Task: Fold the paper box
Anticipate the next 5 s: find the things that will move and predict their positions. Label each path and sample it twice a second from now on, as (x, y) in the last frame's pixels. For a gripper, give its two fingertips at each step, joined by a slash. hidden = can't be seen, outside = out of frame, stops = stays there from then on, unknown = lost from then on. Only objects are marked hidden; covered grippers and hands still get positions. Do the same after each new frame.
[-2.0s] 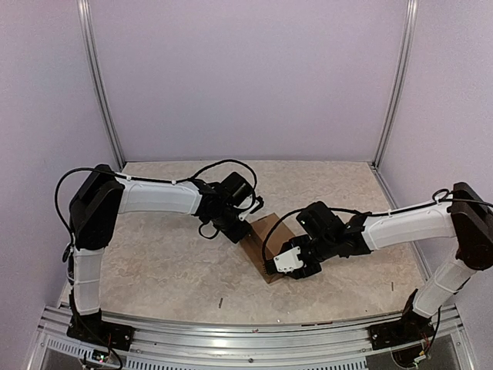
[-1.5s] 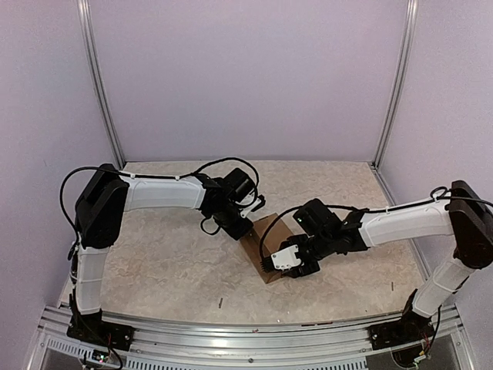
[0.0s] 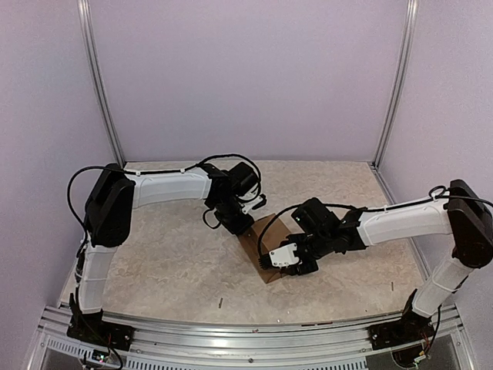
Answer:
brown cardboard box: (272, 247) (273, 248) (276, 249) (281, 254) (281, 255) (282, 255) (279, 253) (278, 251) (277, 250) (275, 249) (274, 247)
robot's left gripper: (243, 234)/(243, 234) (248, 231)/(248, 231) (248, 235)/(248, 235) (240, 243)/(246, 248) (235, 240)/(242, 245) (243, 238)/(247, 241) (245, 244)/(247, 245) (244, 243)/(246, 244) (244, 242)/(246, 243) (243, 241)/(244, 241) (242, 240)/(243, 240)
robot's right gripper: (282, 274)/(278, 260) (280, 276)/(275, 262) (286, 277)/(281, 260) (302, 281)/(294, 259) (305, 285)/(297, 261) (301, 283)/(294, 259) (299, 285)/(290, 260) (295, 278)/(289, 259) (292, 275)/(288, 258) (290, 273)/(286, 257) (288, 271)/(285, 255)

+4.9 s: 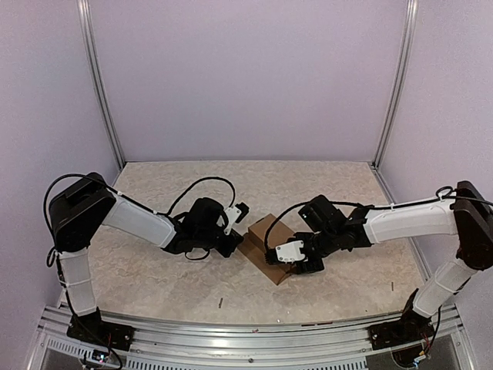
robot's left gripper: (242, 240)/(243, 240) (241, 239)/(242, 239) (240, 239)/(240, 239) (241, 237)/(241, 237) (241, 234)/(241, 235) (242, 233)/(242, 233) (242, 232)/(242, 232) (242, 231)/(242, 231) (244, 229)/(244, 230) (246, 228)/(246, 228) (248, 228)/(248, 228)

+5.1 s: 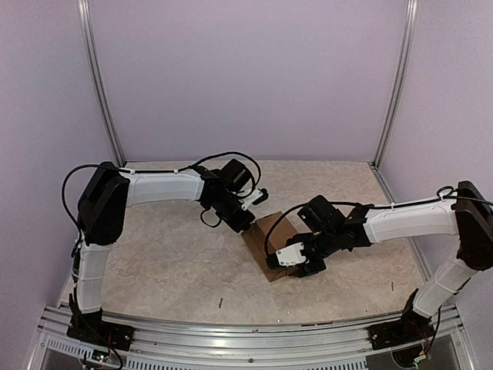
brown cardboard box: (276, 245) (273, 244) (272, 244) (279, 244) (279, 244) (275, 243) (274, 242) (279, 241) (280, 240) (282, 240) (284, 238)
robot's left gripper: (247, 228)/(248, 228) (246, 226)/(247, 226) (249, 226)/(249, 227) (252, 229)/(252, 229) (252, 229)/(252, 229) (251, 227)/(251, 227) (250, 225)/(250, 225) (230, 213)/(238, 219) (232, 236)/(244, 237) (248, 238)/(259, 238) (257, 221)/(268, 220)
robot's right gripper: (290, 276)/(284, 257) (286, 275)/(280, 257) (283, 275)/(277, 257) (293, 276)/(286, 253) (291, 270)/(285, 246) (286, 270)/(279, 247) (283, 269)/(276, 245) (294, 262)/(290, 234) (305, 222)/(310, 202) (302, 232)/(305, 223) (309, 228)/(312, 223)

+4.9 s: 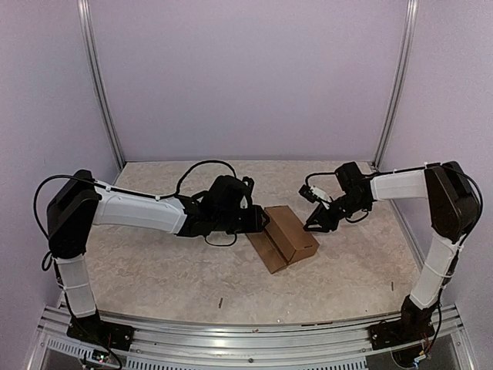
robot's left gripper: (258, 221)/(269, 220) (232, 234)/(244, 233) (222, 254)/(234, 251) (230, 255)/(240, 248) (247, 248)/(253, 238) (253, 246)/(259, 236) (251, 247)/(257, 239) (239, 237)/(248, 227) (239, 221)/(251, 219) (249, 211)/(253, 212) (244, 210)/(253, 214)
robot's right gripper: (306, 229)/(309, 223) (319, 237)/(322, 232) (310, 218)/(314, 209) (286, 246)/(289, 234) (283, 244)/(286, 232) stops

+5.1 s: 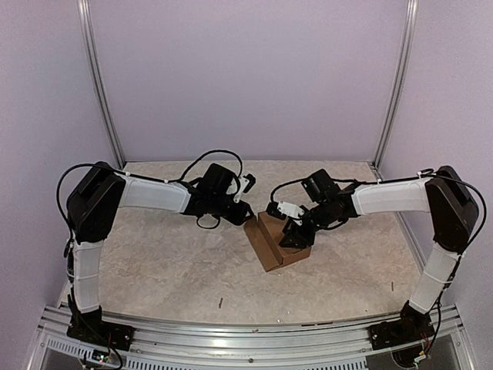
brown cardboard box: (279, 241) (279, 241) (279, 241) (283, 236) (285, 231) (287, 229) (289, 230) (304, 230) (305, 221) stops
robot's left gripper: (245, 212)/(252, 216) (249, 223)/(250, 224) (249, 224)/(249, 224) (253, 217)/(253, 217) (256, 209)/(256, 209) (257, 206)/(258, 206) (262, 203)/(262, 203) (278, 198)/(278, 199) (283, 190)/(283, 191) (286, 193)/(286, 193) (290, 197)/(290, 198)
robot's right gripper: (281, 245)/(285, 233) (281, 245)/(285, 233) (282, 244)/(285, 232) (293, 237)/(297, 226) (306, 233)/(310, 222) (307, 238)/(311, 228) (314, 222)/(321, 206) (319, 180)/(317, 158) (326, 190)/(319, 167) (349, 224)/(338, 194) (331, 214)/(325, 184)

